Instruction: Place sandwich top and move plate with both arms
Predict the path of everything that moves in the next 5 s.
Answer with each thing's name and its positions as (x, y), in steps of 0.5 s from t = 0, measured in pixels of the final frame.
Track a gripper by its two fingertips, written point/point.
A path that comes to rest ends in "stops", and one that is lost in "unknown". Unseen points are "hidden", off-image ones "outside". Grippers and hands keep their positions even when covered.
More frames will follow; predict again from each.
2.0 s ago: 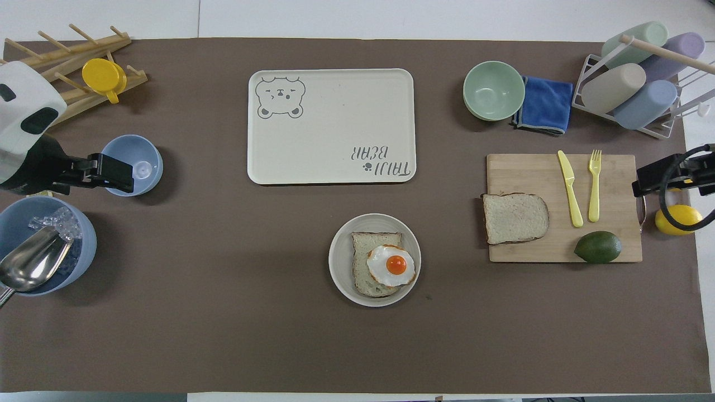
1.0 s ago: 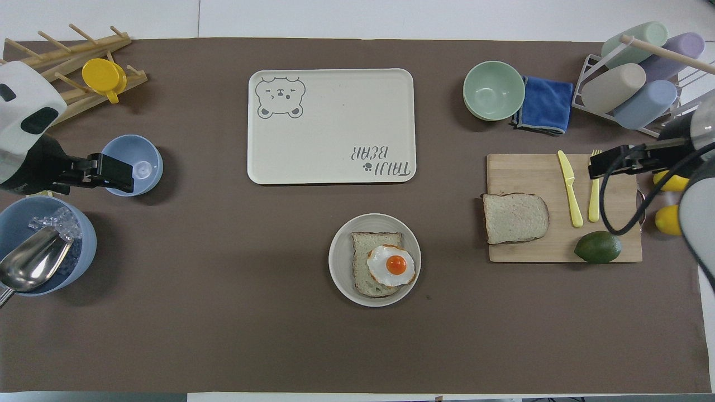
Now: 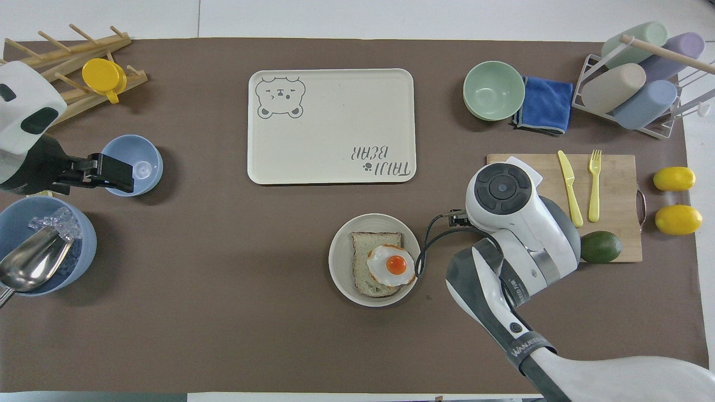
plain bread slice: hidden (515, 218) (515, 218) (515, 218) (490, 222) (410, 244) (394, 260) (389, 265) stops
robot's right gripper: (509, 216)/(466, 220) (513, 216)/(474, 221) (506, 214)/(476, 220) (496, 215)/(491, 216) (458, 219)/(455, 220) (395, 246)/(391, 247) (378, 259)/(374, 259) (368, 263)/(365, 263) (379, 258)/(351, 257) (480, 198)/(430, 197) (647, 186)/(589, 191)

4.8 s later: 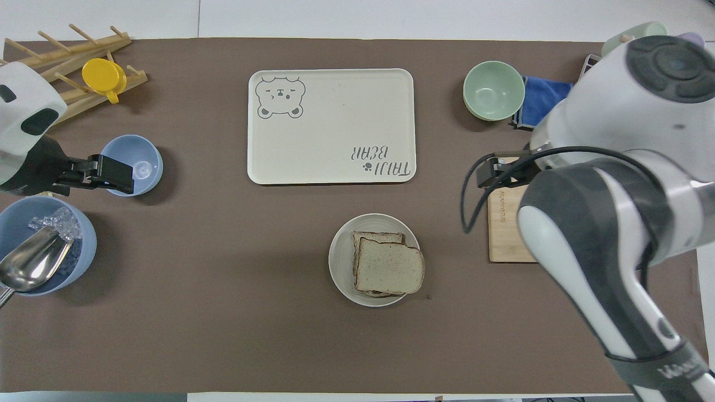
plain bread slice: (389, 267) (389, 267) (389, 267) (389, 267) (389, 267) (389, 267) (389, 267) (389, 266) (389, 263) (380, 249) (372, 217)
round white plate: (374, 260) (374, 260) (374, 260) (374, 260) (374, 260) (374, 260) (374, 260) (375, 260) (375, 257) (366, 243) (354, 213)
bread slice with egg: (379, 265) (379, 265) (379, 265) (379, 265) (379, 265) (379, 265) (379, 265) (379, 264) (379, 261) (369, 247) (359, 217)
robot's left gripper: (131, 186)/(71, 188) (172, 196)/(114, 196) (251, 229)/(201, 232) (315, 239)/(272, 243) (334, 244)/(295, 248) (337, 251)/(312, 254) (345, 255)/(321, 258) (343, 257)/(328, 259) (337, 257)/(335, 257) (325, 246)/(323, 246) (311, 217)/(309, 218)
robot's right gripper: (612, 185)/(556, 188) (671, 191)/(609, 198) (681, 192)/(618, 198) (688, 211)/(628, 214) (685, 205)/(625, 208) (693, 202)/(632, 203) (693, 201)/(632, 202) (694, 199)/(634, 200) (697, 193)/(636, 193) stops

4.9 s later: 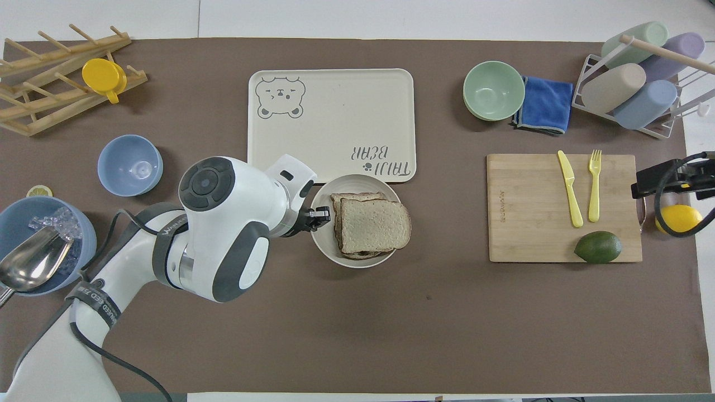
plain bread slice: (374, 226) (362, 175) (355, 139) (342, 122) stops
round white plate: (356, 221) (343, 170) (338, 138) (328, 122) stops
bread slice with egg: (361, 226) (347, 176) (341, 141) (332, 126) stops
robot's left gripper: (314, 226)/(312, 226) (298, 177)/(296, 178) (297, 148)/(296, 148) (288, 131)/(287, 132) (291, 130)/(282, 134) (265, 112)/(229, 124) (189, 108)/(145, 117) (137, 135)/(84, 143) (122, 183)/(63, 190) (96, 181)/(31, 183) (98, 172)/(35, 174)

